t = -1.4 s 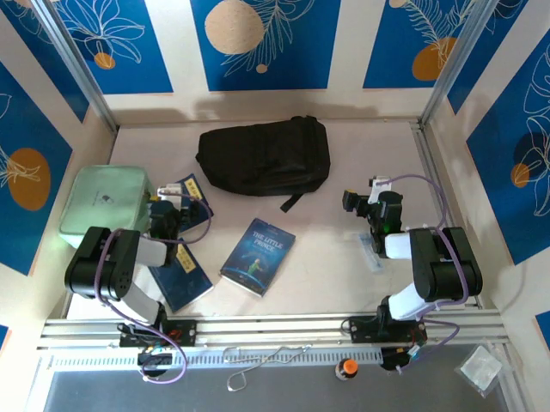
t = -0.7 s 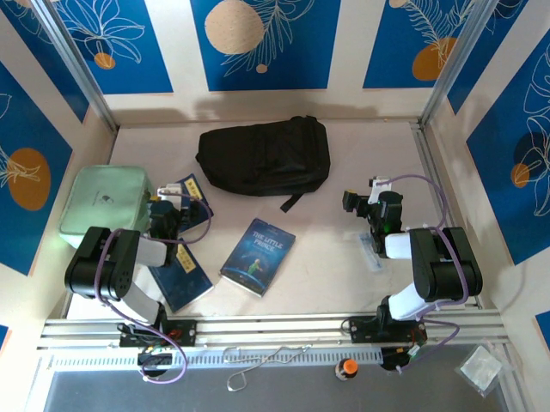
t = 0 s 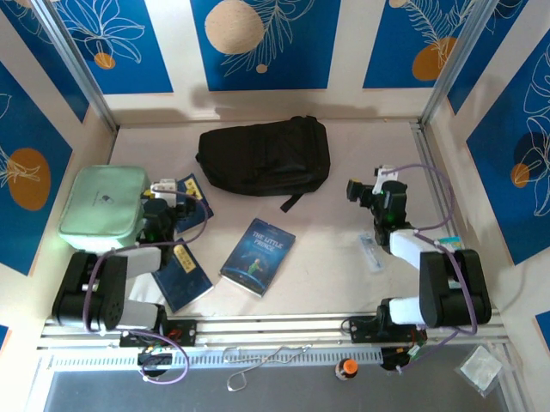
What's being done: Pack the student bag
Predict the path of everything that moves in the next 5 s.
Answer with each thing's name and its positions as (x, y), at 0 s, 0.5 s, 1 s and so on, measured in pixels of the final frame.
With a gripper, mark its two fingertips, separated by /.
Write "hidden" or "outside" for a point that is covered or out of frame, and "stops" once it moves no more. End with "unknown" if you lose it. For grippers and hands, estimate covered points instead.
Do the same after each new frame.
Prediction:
black backpack: (265, 157) (265, 157) (265, 157) (273, 159) (286, 163) (292, 165) (286, 167) (275, 165) (269, 164) stops
robot's left gripper: (155, 192)/(186, 191) (153, 170)/(184, 163) (181, 179)/(207, 176) (192, 177)/(216, 174) (214, 179)/(238, 180) (265, 184)/(285, 189) (259, 210)/(279, 213) (254, 203)/(277, 207) (255, 197)/(278, 201) (256, 198)/(279, 200) (264, 197)/(283, 198)
robot's right gripper: (356, 182)/(385, 184) (312, 158)/(339, 165) (260, 185)/(281, 198) (265, 181)/(275, 190) (311, 189)/(320, 195) (322, 185)/(334, 194) (310, 185)/(318, 191) (299, 178)/(310, 187) (294, 186)/(304, 194) (298, 198)/(305, 204) (299, 200)/(303, 204)

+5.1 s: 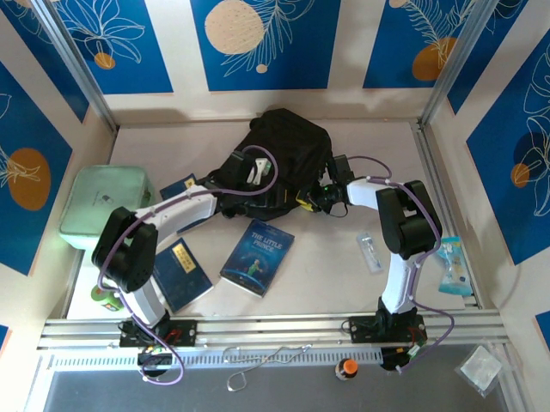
black backpack: (271, 164) (273, 168) (276, 172) (277, 173) (276, 174) (276, 174) (276, 174) (276, 174) (276, 174) (276, 172) (277, 169)
robot's left gripper: (265, 197)/(283, 198) (279, 201)/(289, 200) (282, 201)/(291, 198) (281, 206)/(290, 202) (290, 195)/(298, 193) (286, 195)/(293, 195) (290, 196)/(297, 196) (291, 198)/(295, 199) (294, 198)/(294, 198) (281, 203)/(281, 203) (262, 206)/(262, 206)
robot's right gripper: (300, 201)/(303, 204) (294, 210)/(296, 213) (307, 193)/(314, 201) (308, 202)/(311, 205) (304, 205)/(306, 207) (304, 205)/(306, 208) (303, 206)/(305, 208) (303, 206)/(305, 209) (303, 206)/(305, 209) (302, 204)/(304, 207) (303, 199)/(304, 200)

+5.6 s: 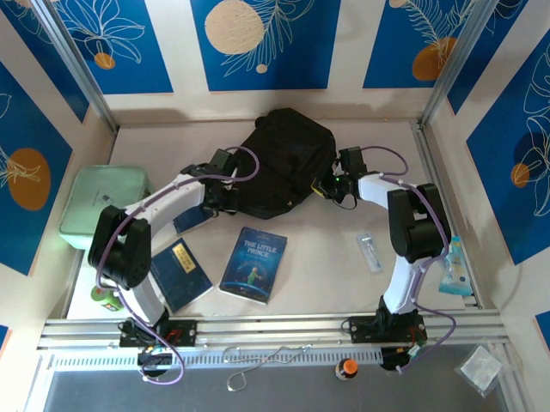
black backpack: (278, 165) (278, 165) (278, 165) (278, 165) (278, 165) (279, 164) (282, 163) (290, 162) (293, 162) (290, 161) (270, 163)
robot's left gripper: (228, 206)/(228, 206) (256, 193)/(271, 190) (274, 198)/(283, 195) (286, 200)/(286, 200) (282, 198)/(282, 198) (252, 202)/(252, 202) (269, 198)/(269, 198) (299, 201)/(299, 201) (290, 200)/(290, 200) (254, 202)/(254, 202) (274, 206)/(274, 206)
robot's right gripper: (315, 188)/(317, 189) (313, 189)/(315, 191) (312, 191)/(313, 192) (312, 192)/(313, 193) (312, 191)/(314, 192) (315, 189)/(317, 190) (313, 177)/(324, 190) (309, 198)/(317, 215) (310, 199)/(312, 203) (313, 194)/(315, 197) (311, 178)/(315, 182)

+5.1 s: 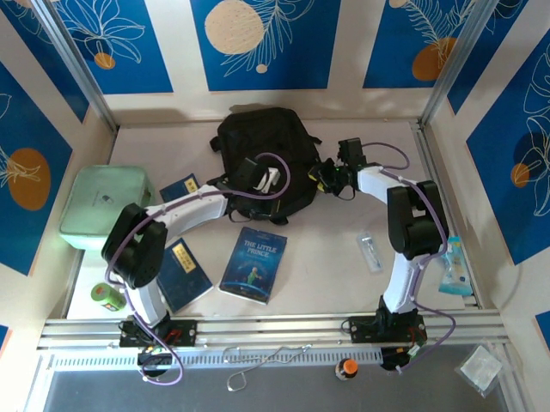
robot's left gripper: (275, 206)/(275, 206) (286, 200)/(286, 200) (283, 207)/(283, 207) (282, 206)/(282, 206) (276, 206)/(276, 206) (255, 209)/(255, 209) (252, 206)/(252, 206) (269, 194)/(269, 194) (273, 198)/(273, 198) (257, 209)/(257, 209) (252, 209)/(252, 209)
robot's right gripper: (312, 176)/(317, 182) (308, 191)/(317, 207) (296, 198)/(303, 210) (302, 187)/(313, 204) (297, 202)/(301, 206) (299, 203)/(302, 206) (300, 203)/(302, 205) (299, 190)/(309, 205) (292, 202)/(299, 212) (295, 204)/(297, 206) (296, 203)/(297, 204)

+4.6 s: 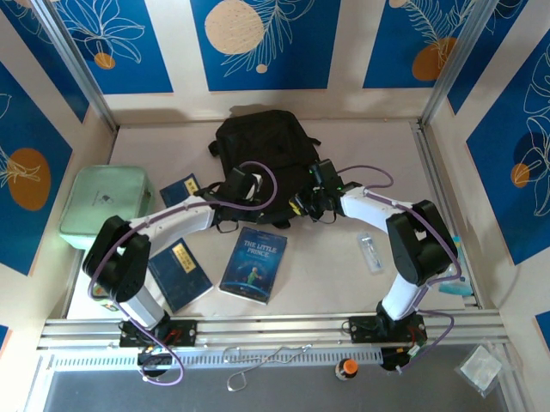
robot's left gripper: (254, 210)/(254, 210) (250, 209)/(250, 209) (254, 207)/(254, 207) (257, 207)/(257, 207) (261, 205)/(261, 205) (279, 197)/(279, 197) (276, 209)/(276, 209) (261, 210)/(261, 210) (260, 209)/(260, 209) (265, 205)/(265, 205) (259, 210)/(259, 210)
robot's right gripper: (295, 204)/(296, 206) (296, 202)/(297, 203) (297, 203)/(298, 204) (301, 203)/(302, 203) (305, 199)/(307, 202) (302, 192)/(310, 209) (292, 203)/(296, 211) (292, 206)/(293, 207) stops

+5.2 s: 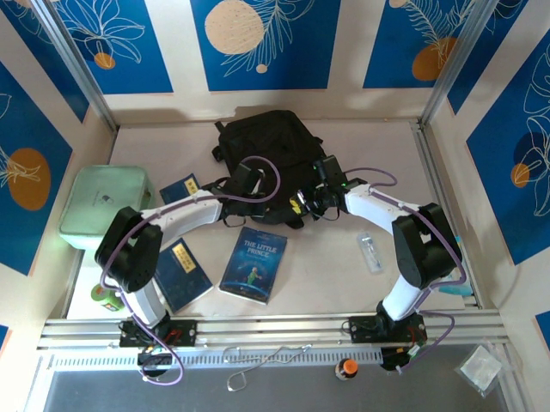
black backpack: (273, 166) (272, 166) (272, 166) (271, 167) (269, 167) (271, 167) (284, 166) (286, 160) (283, 157) stops
robot's left gripper: (258, 206)/(258, 206) (264, 203)/(264, 203) (269, 208)/(269, 208) (251, 212)/(251, 212) (246, 209)/(246, 209) (234, 192)/(234, 192) (242, 177)/(242, 177) (226, 171)/(239, 169) (201, 195)/(227, 187) (200, 212)/(227, 206) (201, 214)/(227, 210)
robot's right gripper: (296, 204)/(296, 205) (298, 199)/(305, 212) (286, 203)/(291, 212) (288, 207)/(288, 208) (291, 205)/(291, 205) (296, 202)/(296, 202) (303, 202)/(303, 203) (280, 195)/(283, 200) (273, 197)/(289, 207) (263, 246)/(279, 248) (261, 236)/(277, 238)

